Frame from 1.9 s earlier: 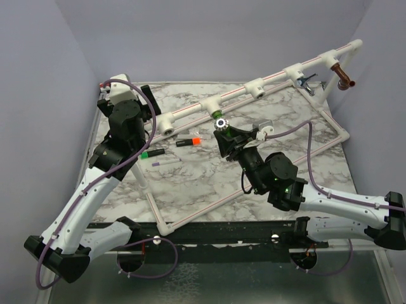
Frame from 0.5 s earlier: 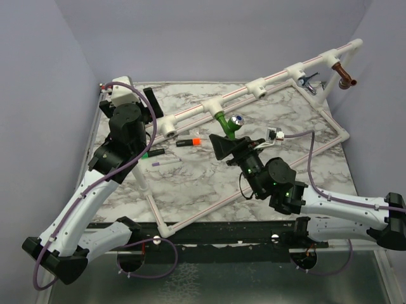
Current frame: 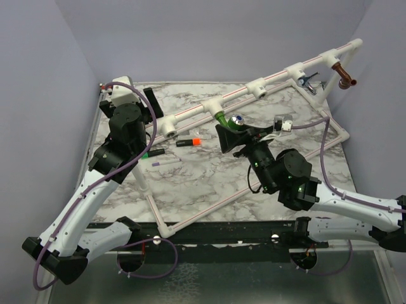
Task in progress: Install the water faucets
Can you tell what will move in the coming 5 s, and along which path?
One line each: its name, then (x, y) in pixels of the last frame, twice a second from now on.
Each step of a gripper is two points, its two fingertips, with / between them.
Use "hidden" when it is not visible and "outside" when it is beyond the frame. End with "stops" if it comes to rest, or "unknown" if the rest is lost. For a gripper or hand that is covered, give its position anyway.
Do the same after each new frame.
robot's right gripper: (218, 125)/(235, 122) (215, 129)/(228, 126) (221, 127)/(227, 126) (221, 127)/(224, 129) (222, 126)/(222, 129) (220, 129)/(220, 135) (227, 134)/(230, 140) (249, 138)/(260, 139) (263, 138)/(284, 124) (240, 143)/(253, 124) (230, 137)/(236, 121)

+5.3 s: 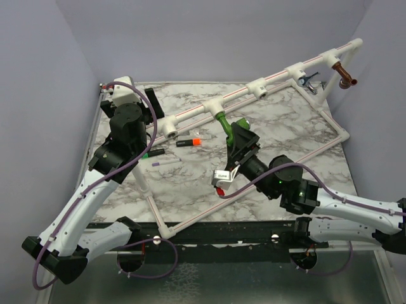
green faucet: (232, 128) (232, 129) (228, 129) (225, 129) stops
robot's right gripper: (226, 137)/(230, 124) (227, 131)/(228, 128) (224, 130)/(228, 125) (222, 129)/(227, 127) (224, 128)/(226, 130) (224, 128)/(224, 131) (225, 127)/(225, 132) (224, 131)/(225, 139) (240, 134)/(243, 139) (251, 135)/(267, 129) (237, 152)/(251, 130)

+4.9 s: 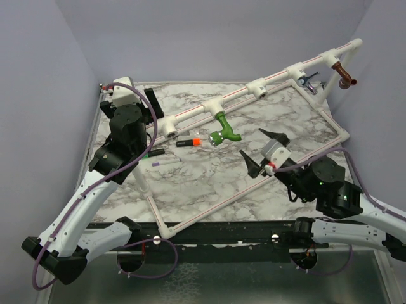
robot's right gripper: (240, 149)/(257, 129) (228, 147)/(235, 128) (225, 135)/(230, 122) (223, 131)/(225, 124) (224, 131)/(226, 127) (221, 132)/(228, 125) (221, 134)/(229, 126) (222, 141)/(236, 120) (214, 141)/(218, 124) (214, 136)/(216, 128) (213, 135)/(217, 126)

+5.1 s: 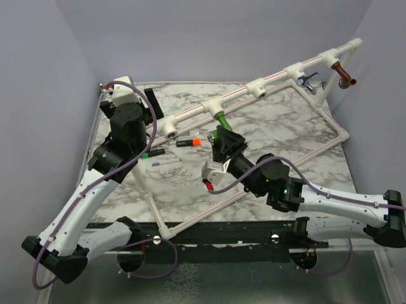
robot's left gripper: (126, 109)/(154, 103) (126, 109)/(154, 102) (126, 109)/(154, 102) (127, 109)/(155, 102) (127, 109)/(155, 103) (126, 107)/(155, 103) (130, 100)/(159, 98) (139, 84)/(169, 84) (139, 90)/(170, 94) (139, 99)/(168, 105) (141, 102)/(170, 109)
robot's right gripper: (212, 135)/(217, 125) (212, 135)/(220, 124) (213, 136)/(222, 125) (213, 140)/(227, 122) (230, 134)/(254, 109) (261, 132)/(291, 114) (262, 145)/(289, 129) (246, 153)/(269, 139) (260, 145)/(282, 139) (279, 144)/(301, 146) (272, 145)/(292, 144)

